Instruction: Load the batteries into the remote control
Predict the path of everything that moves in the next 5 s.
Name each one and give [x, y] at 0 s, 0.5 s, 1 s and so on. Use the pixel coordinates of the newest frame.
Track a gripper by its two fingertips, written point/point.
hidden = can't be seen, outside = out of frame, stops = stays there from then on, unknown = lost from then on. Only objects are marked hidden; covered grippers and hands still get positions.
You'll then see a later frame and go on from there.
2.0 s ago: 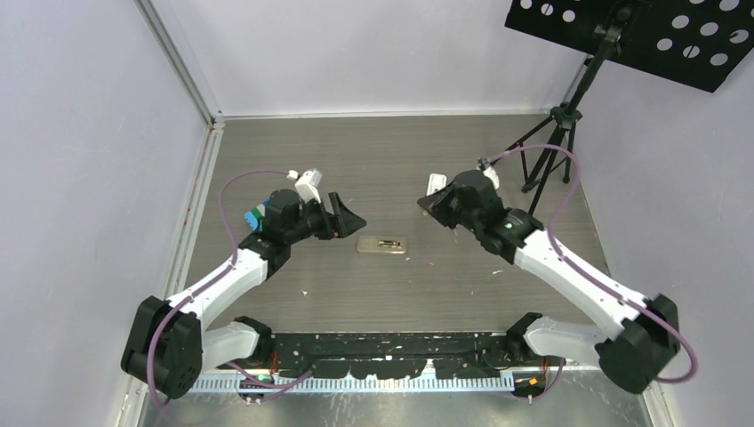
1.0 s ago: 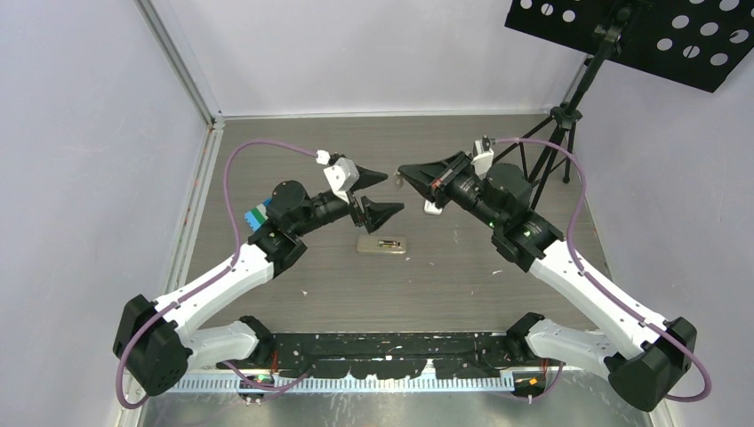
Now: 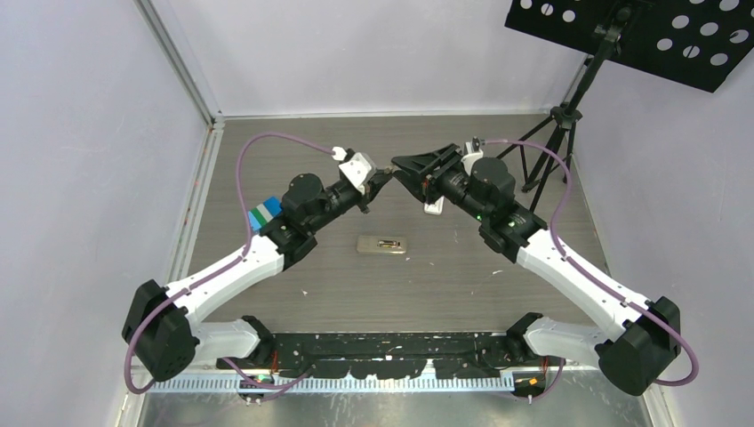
small beige battery cover: [392, 172] [392, 175] [392, 178] [397, 190] [395, 222] [390, 241] stops
robot's left gripper: [391, 172]/[391, 173] [393, 171]/[393, 172] [393, 168]/[394, 168] [368, 169]/[391, 197] [347, 239]/[361, 237] [351, 246]/[364, 241] stops
robot's right gripper: [394, 159]/[395, 171] [391, 165]/[394, 177] [395, 173]/[396, 177] [416, 179]/[418, 183] [402, 228]/[404, 229] [393, 238]/[395, 240] [388, 243]/[390, 245] stops

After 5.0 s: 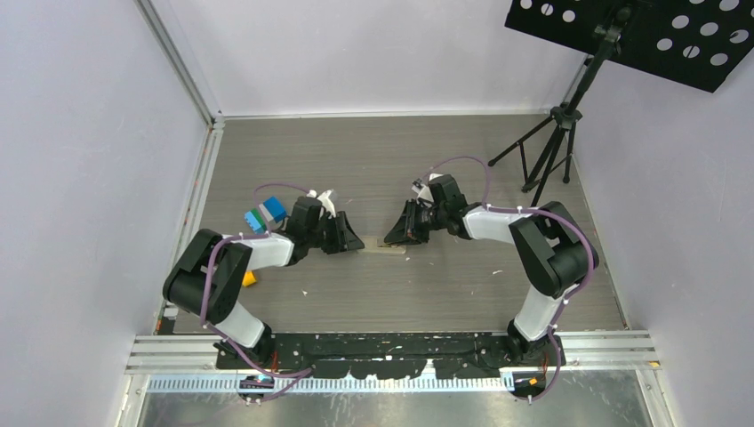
robot's left gripper: [355, 246]/[363, 244] [357, 245]/[364, 244] [356, 245]/[363, 244] [355, 245]/[363, 243] [355, 245]/[362, 243] [355, 245]/[362, 243] [355, 241]/[362, 239] [337, 226]/[357, 224] [288, 217]/[321, 211] [286, 222]/[320, 217] [287, 223]/[320, 219]
robot's right gripper: [386, 241]/[388, 242] [389, 243]/[394, 246] [390, 241]/[399, 245] [396, 242]/[403, 245] [396, 240]/[399, 241] [390, 243]/[390, 243] [394, 243]/[395, 243] [389, 235]/[404, 236] [375, 251]/[391, 237] [378, 246]/[391, 229] [380, 253]/[392, 236]

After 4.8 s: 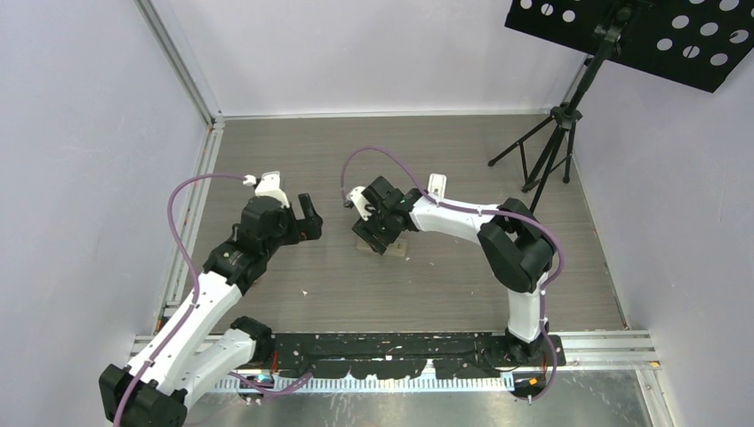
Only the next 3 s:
beige remote control: [382, 245] [382, 245] [402, 214] [407, 196] stops
small beige battery cover: [392, 248] [391, 250] [407, 223] [411, 206] stops
robot's left gripper: [286, 223]/[320, 218] [287, 224]/[321, 220] [286, 224]/[321, 218] [287, 229]/[321, 221] [286, 227]/[320, 219] [264, 217]/[301, 211] [214, 232]/[255, 226]
robot's right gripper: [376, 248]/[388, 232] [385, 253]/[396, 238] [386, 239]/[401, 228] [399, 202]/[416, 199] [394, 199]/[422, 196] [452, 177]/[487, 180] [584, 203]/[626, 215]

